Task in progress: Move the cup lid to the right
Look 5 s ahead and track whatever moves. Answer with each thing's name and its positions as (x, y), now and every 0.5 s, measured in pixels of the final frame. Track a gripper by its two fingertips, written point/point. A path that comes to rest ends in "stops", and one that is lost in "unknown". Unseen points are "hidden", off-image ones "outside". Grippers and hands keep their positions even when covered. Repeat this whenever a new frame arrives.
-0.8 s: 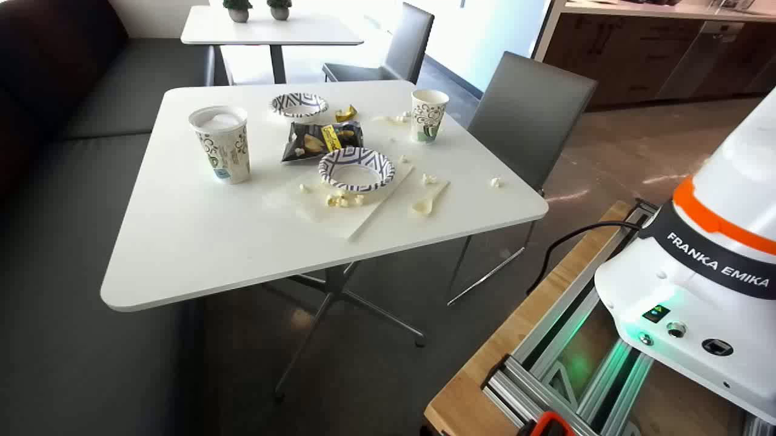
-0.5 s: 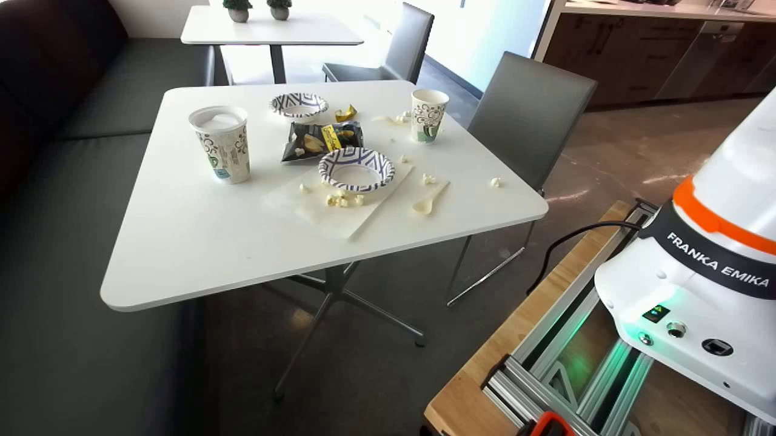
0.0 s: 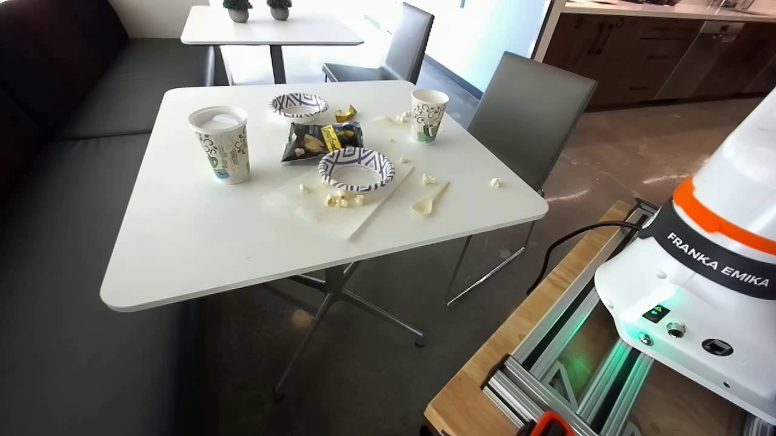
gripper: outside outside outside (326, 37)/(264, 30) (325, 35)/(262, 28) (295, 62)/(231, 56) (278, 96)/(218, 89) (276, 110)/(221, 100) (270, 125)/(227, 116) (257, 122)/(230, 114) (247, 123)/(242, 121)

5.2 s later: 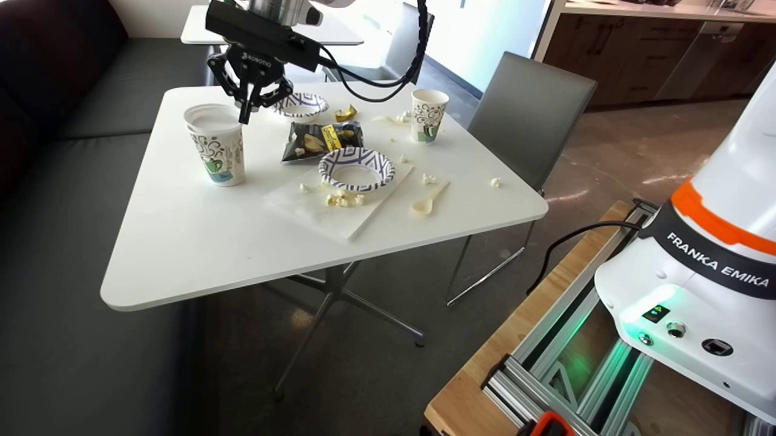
white plastic cup lid: (213, 116) (216, 89) (218, 62) (257, 63) (320, 84) (383, 104) (406, 118) (427, 131) (432, 142) (433, 152) (433, 159)
gripper: (245, 122)/(244, 122) (239, 115)/(239, 115) (226, 76)/(225, 76) (312, 53)/(311, 53) (385, 75)/(385, 75) (406, 103)/(406, 103) (439, 112)/(439, 112) (449, 129)/(449, 129) (454, 150)/(454, 150) (454, 156)/(443, 153) (427, 111)/(389, 104)

